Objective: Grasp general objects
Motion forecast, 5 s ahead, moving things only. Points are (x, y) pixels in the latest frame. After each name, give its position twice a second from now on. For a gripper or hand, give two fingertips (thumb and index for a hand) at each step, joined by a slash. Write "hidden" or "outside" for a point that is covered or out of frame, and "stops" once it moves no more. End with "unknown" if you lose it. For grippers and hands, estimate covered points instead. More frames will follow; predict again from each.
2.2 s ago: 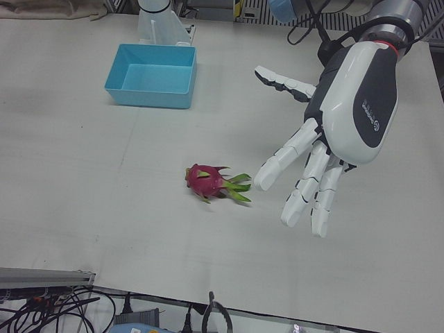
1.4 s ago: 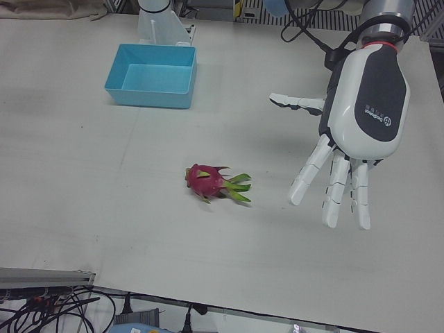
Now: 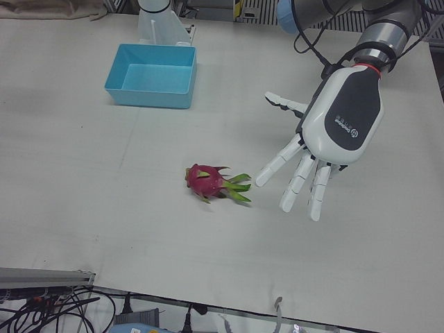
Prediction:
five-fingered robot hand: (266, 95)/(258, 183) (261, 97)/(250, 187) (260, 98)/(248, 190) (256, 97)/(242, 187) (241, 97)/(217, 177) (226, 97)/(191, 167) (213, 103)/(175, 166) (203, 118)/(170, 177) (192, 128)/(166, 186) (182, 137)/(163, 193) (186, 143)/(169, 199)
black claw gripper: (222, 316)/(279, 300) (350, 307)/(393, 316) (381, 291)/(426, 309) (347, 275)/(405, 292) stops

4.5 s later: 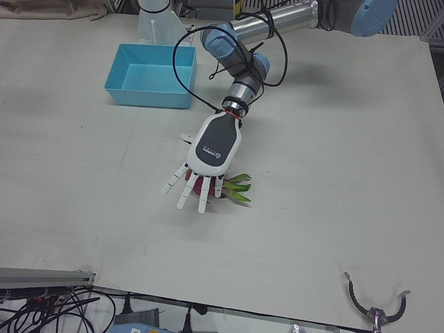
five-fingered robot hand: (182, 136)/(162, 193) (186, 142)/(168, 198) (190, 148)/(174, 203) (192, 149)/(177, 203) (192, 151)/(180, 202) (193, 153)/(183, 201) (194, 154)/(182, 204) (194, 154)/(182, 205) (193, 152)/(182, 201) (192, 155)/(187, 196) (190, 159)/(195, 191)

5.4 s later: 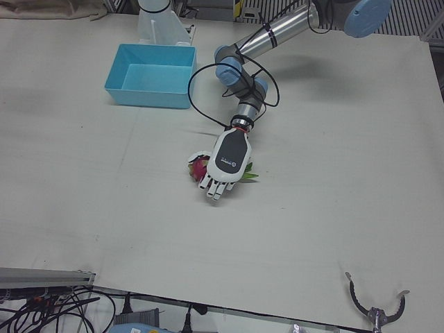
pink dragon fruit: (217, 171) (220, 167) (217, 165) (212, 162) (207, 160) stops
five-fingered robot hand: (189, 162)/(201, 187) (197, 166)/(203, 187) (192, 157)/(201, 178) (184, 145)/(198, 167) (176, 132)/(195, 156) (164, 102)/(163, 143) (173, 107)/(154, 151) (185, 118)/(154, 158) (199, 112)/(165, 144) (204, 111)/(168, 137) (189, 120)/(149, 149)

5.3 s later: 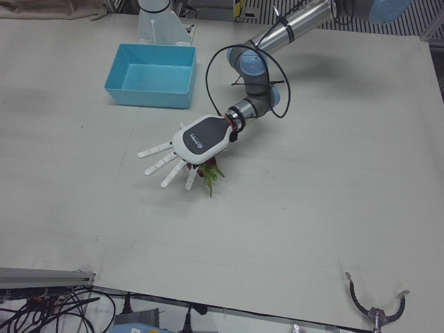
pink dragon fruit: (203, 160) (206, 163) (210, 166) (213, 166) (216, 163) (218, 161) (219, 161) stops
five-fingered robot hand: (180, 125)/(139, 155) (189, 127)/(149, 158) (197, 130)/(159, 160) (206, 130)/(169, 160) (214, 127)/(179, 157) (222, 123)/(188, 152) (228, 117)/(197, 147) (235, 111)/(205, 142) (225, 119)/(193, 150) (214, 127)/(179, 159) (214, 128)/(179, 159)

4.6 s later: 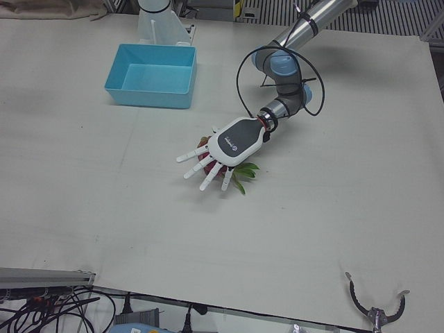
pink dragon fruit: (222, 161) (222, 161) (222, 161) (222, 161) (221, 160) (221, 159) (217, 157) (216, 153) (215, 148) (215, 143) (214, 135)
five-fingered robot hand: (213, 128)/(178, 160) (215, 128)/(179, 159) (216, 127)/(181, 157) (215, 127)/(179, 157) (213, 127)/(177, 156) (212, 127)/(175, 156) (209, 126)/(172, 156) (205, 128)/(180, 155) (202, 131)/(188, 154) (199, 125)/(192, 153) (196, 112)/(192, 150)

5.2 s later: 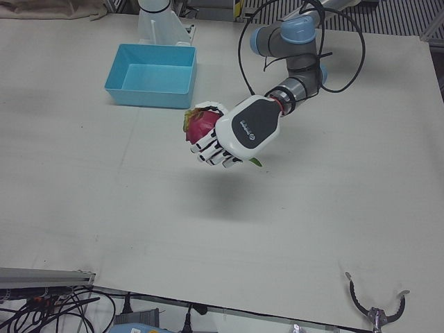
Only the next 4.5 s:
pink dragon fruit: (214, 133) (244, 135) (275, 138) (232, 101) (184, 61) (146, 27) (142, 17) (138, 6) (126, 2) hidden
five-fingered robot hand: (196, 108)/(192, 149) (230, 108)/(225, 155) (264, 108)/(257, 160) (224, 71)/(211, 118) (178, 31)/(160, 72) (142, 0)/(119, 34) (138, 0)/(114, 21) (133, 0)/(108, 7) (120, 0)/(95, 2) (107, 0)/(84, 0)

